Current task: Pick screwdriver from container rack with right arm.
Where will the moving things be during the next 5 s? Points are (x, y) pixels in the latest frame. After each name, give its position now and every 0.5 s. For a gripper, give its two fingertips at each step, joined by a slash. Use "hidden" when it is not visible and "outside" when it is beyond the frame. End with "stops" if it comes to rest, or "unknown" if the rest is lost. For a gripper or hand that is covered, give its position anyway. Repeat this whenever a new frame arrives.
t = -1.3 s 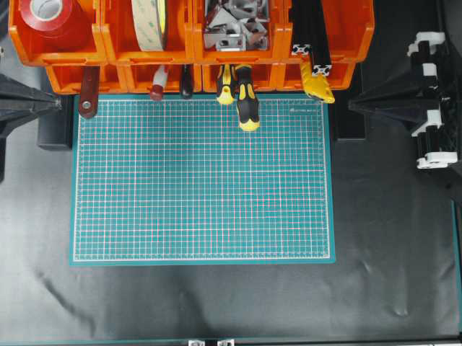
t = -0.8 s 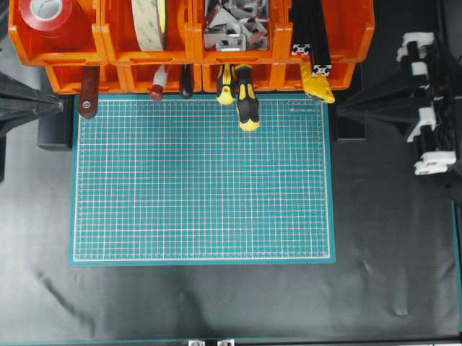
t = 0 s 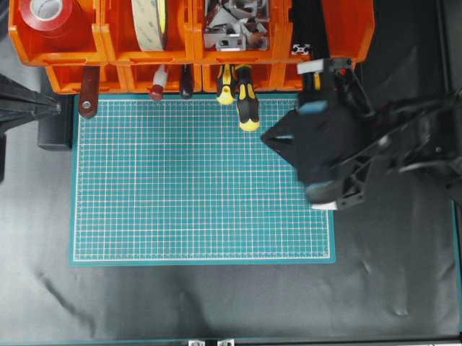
large yellow and black screwdriver: (244, 74) (244, 74) (244, 74) (244, 74) (244, 74) (244, 74) (248, 74) (254, 77) (277, 103) (310, 156) (302, 213)
robot's left gripper: (64, 103)/(64, 109) (65, 104)/(64, 110) (65, 104)/(64, 110) (65, 104)/(65, 110) (65, 104)/(64, 110) (64, 104)/(64, 110) (64, 104)/(64, 110) (61, 103)/(61, 109) (60, 105)/(60, 112) (60, 109)/(59, 115) (37, 99)/(36, 106)
robot's right gripper: (267, 142)/(266, 134) (288, 117)/(290, 110) (285, 148)/(290, 127) (270, 167)/(272, 130) (251, 138)/(252, 101) (242, 127)/(243, 90) (242, 120)/(244, 98) (253, 118)/(257, 96) (283, 146)/(287, 125) (323, 197)/(330, 181) (327, 285)/(331, 274)

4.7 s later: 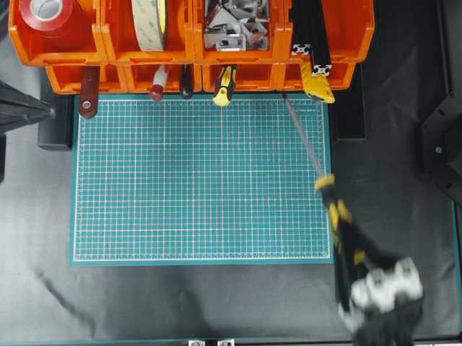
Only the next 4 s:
large yellow and black screwdriver: (326, 185) (285, 235) (252, 233) (223, 200) (207, 182) (209, 184) stops
robot's left gripper: (56, 107)/(56, 113) (34, 98)/(34, 105) (34, 101)/(33, 107) (28, 101)/(27, 107) stops
robot's right gripper: (335, 238)/(341, 226) (314, 292)/(316, 282) (262, 255)/(259, 240) (222, 221)/(217, 202) (221, 224)/(218, 203) (220, 228)/(216, 202) (224, 233)/(222, 192) (219, 235)/(227, 188) (266, 201)/(279, 143)

